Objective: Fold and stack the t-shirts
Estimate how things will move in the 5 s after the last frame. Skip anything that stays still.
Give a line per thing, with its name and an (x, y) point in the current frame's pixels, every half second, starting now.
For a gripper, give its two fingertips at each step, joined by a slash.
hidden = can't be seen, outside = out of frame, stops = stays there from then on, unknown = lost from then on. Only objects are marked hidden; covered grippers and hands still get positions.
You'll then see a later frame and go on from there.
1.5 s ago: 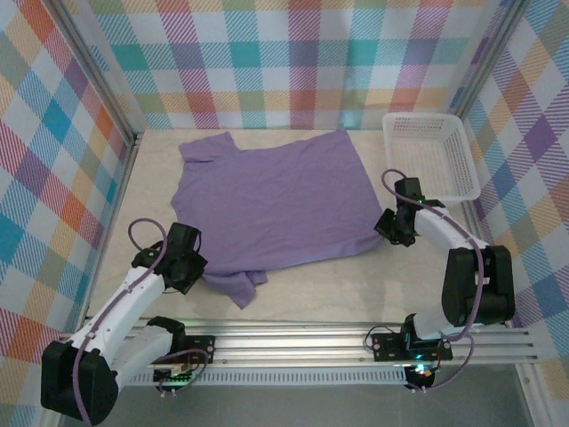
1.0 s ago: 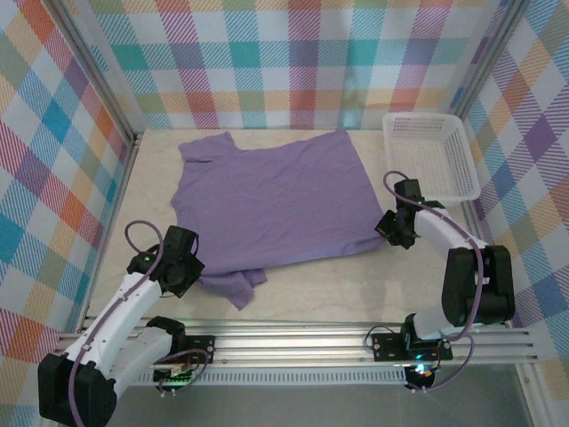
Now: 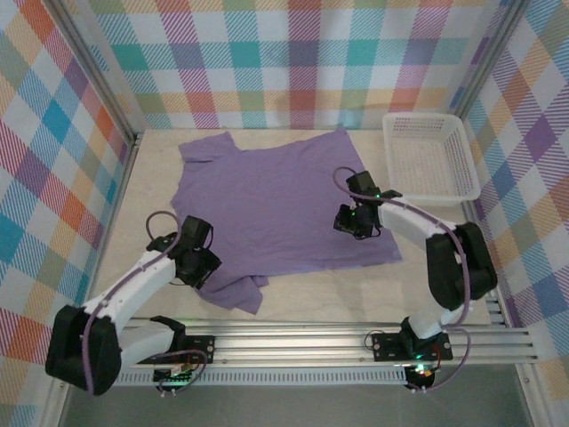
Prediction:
robot's left gripper: (205, 279)/(215, 268) (207, 261)/(215, 251) (205, 234)/(218, 224) (221, 288)/(232, 284) (204, 287)/(204, 287) (190, 288)/(194, 286) (230, 282)/(244, 277) (249, 289)/(250, 289) (264, 284)/(264, 284) (259, 282)/(268, 280) (222, 319)/(239, 312)
robot's right gripper: (339, 227)/(346, 229) (345, 218)/(352, 222) (340, 205)/(349, 208) (334, 208)/(343, 212) (333, 220)/(342, 223) (340, 219)/(349, 222) (347, 221)/(357, 225) (349, 221)/(359, 225) (355, 224)/(365, 228) (359, 227)/(368, 231) (370, 240)/(379, 247)

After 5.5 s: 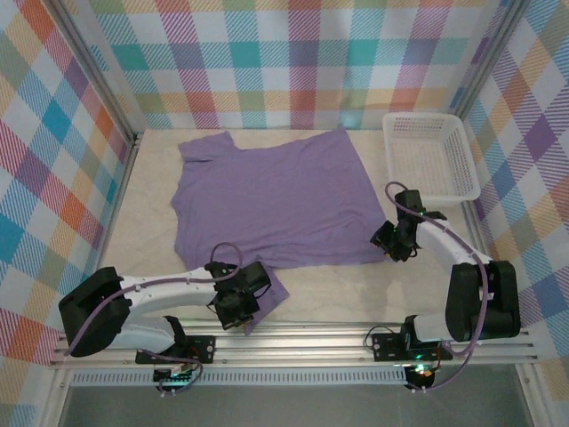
purple t-shirt: (274, 213) (273, 213) (273, 214) (275, 213) (274, 200) (272, 196) stops
robot's left gripper: (245, 320)/(245, 320) (229, 312)/(229, 312) (221, 313)/(222, 313) (212, 288)/(212, 288) (203, 236)/(204, 236) (198, 209)/(198, 209) (196, 197)/(196, 197) (190, 192)/(201, 184) (201, 227)/(213, 215) (212, 226)/(218, 220) (213, 226)/(216, 222)
robot's right gripper: (376, 244)/(386, 252) (386, 252)/(395, 262) (392, 261)/(393, 261) (395, 254)/(395, 254) (391, 215)/(391, 216) (378, 190)/(378, 190) (365, 176)/(366, 176) (358, 172)/(366, 177) (353, 181)/(365, 187) (341, 193)/(352, 199) (340, 192)/(352, 198)

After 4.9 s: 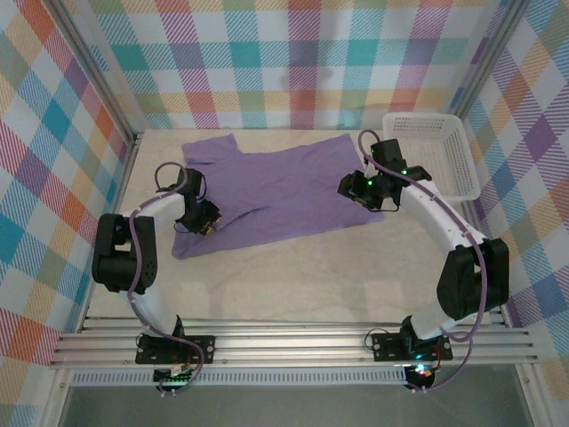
purple t-shirt: (271, 192) (271, 192) (271, 192) (271, 192) (271, 192) (271, 192) (271, 192) (271, 192) (272, 193) (273, 206) (273, 227)
robot's left gripper: (211, 227)/(216, 221) (216, 211)/(216, 211) (228, 188)/(228, 188) (233, 182)/(233, 182) (237, 182)/(239, 181) (202, 215)/(219, 199) (187, 262)/(195, 242) (189, 249)/(194, 237) (206, 234)/(210, 224) (197, 254)/(202, 245) (184, 276)/(189, 267)
robot's right gripper: (340, 192)/(352, 198) (339, 199)/(351, 205) (340, 201)/(351, 207) (340, 201)/(351, 207) (339, 201)/(351, 207) (362, 213)/(374, 221) (367, 211)/(378, 222) (358, 203)/(363, 207) (349, 207)/(354, 210) (352, 231)/(359, 234) (348, 266)/(356, 269)

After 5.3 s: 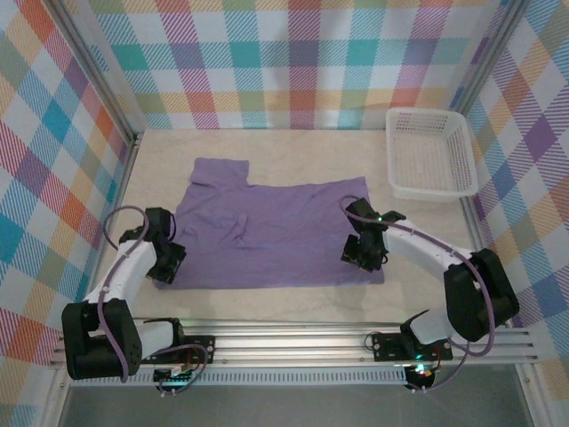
purple t-shirt: (269, 233) (269, 233) (269, 233) (269, 233) (269, 233) (269, 233) (269, 233) (269, 234) (270, 244) (270, 251) (270, 253)
robot's left gripper: (170, 276)/(177, 264) (175, 178)/(184, 167) (185, 160)/(196, 150) (187, 161)/(199, 152) (189, 167)/(201, 158) (200, 164)/(204, 162) (210, 156)/(210, 156) (196, 147)/(196, 147) (177, 195)/(177, 195) (168, 237)/(168, 237) (165, 254)/(165, 254)
robot's right gripper: (348, 261)/(359, 265) (349, 175)/(361, 180) (353, 178)/(365, 182) (358, 180)/(368, 183) (358, 180)/(358, 180) (357, 184)/(357, 184) (357, 184)/(357, 184) (360, 179)/(360, 179) (366, 201)/(366, 201) (374, 219)/(374, 219) (376, 222)/(376, 222)

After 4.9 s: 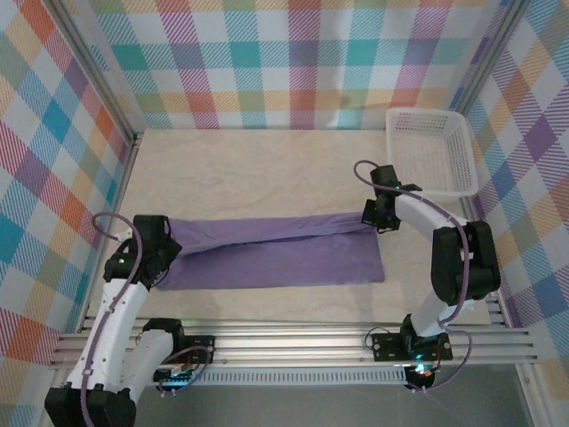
purple t-shirt: (270, 253) (270, 253) (270, 253) (270, 254) (270, 254) (270, 254) (270, 254) (271, 252) (274, 247) (287, 232) (292, 222)
robot's left gripper: (164, 251)/(164, 251) (170, 266)/(170, 265) (175, 273)/(175, 273) (173, 276)/(173, 276) (169, 271)/(169, 271) (164, 266)/(164, 266) (155, 252)/(169, 241) (193, 269)/(200, 260) (202, 252)/(207, 246) (233, 180)/(236, 176) (255, 161)/(264, 153)
robot's right gripper: (375, 222)/(376, 222) (376, 230)/(380, 231) (372, 224)/(377, 226) (369, 244)/(373, 245) (369, 243)/(373, 245) (369, 243)/(372, 245) (370, 234)/(375, 236) (354, 237)/(357, 238) (355, 236)/(359, 237) (341, 268)/(346, 270) (312, 273)/(318, 275)

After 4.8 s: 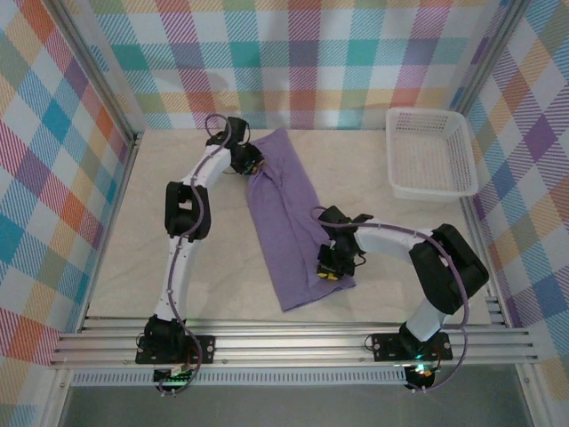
purple t-shirt: (294, 222) (290, 222) (290, 222) (288, 220) (286, 218) (282, 203) (280, 193) (280, 190) (280, 189) (280, 189) (282, 200)
robot's left gripper: (257, 167)/(261, 163) (233, 160)/(245, 150) (264, 308)/(277, 301) (272, 310)/(276, 308) (272, 291)/(272, 291) (260, 259)/(260, 259) (253, 217)/(253, 217) (250, 205)/(250, 204) (234, 216)/(244, 204) (251, 252)/(259, 238) (262, 237)/(262, 237)
robot's right gripper: (322, 275)/(326, 277) (319, 247)/(331, 252) (341, 275)/(353, 278) (342, 288)/(350, 290) (333, 290)/(333, 290) (326, 244)/(326, 244) (318, 201)/(318, 201) (310, 190)/(310, 190) (316, 196)/(331, 202) (317, 229)/(329, 236) (315, 227)/(315, 227)

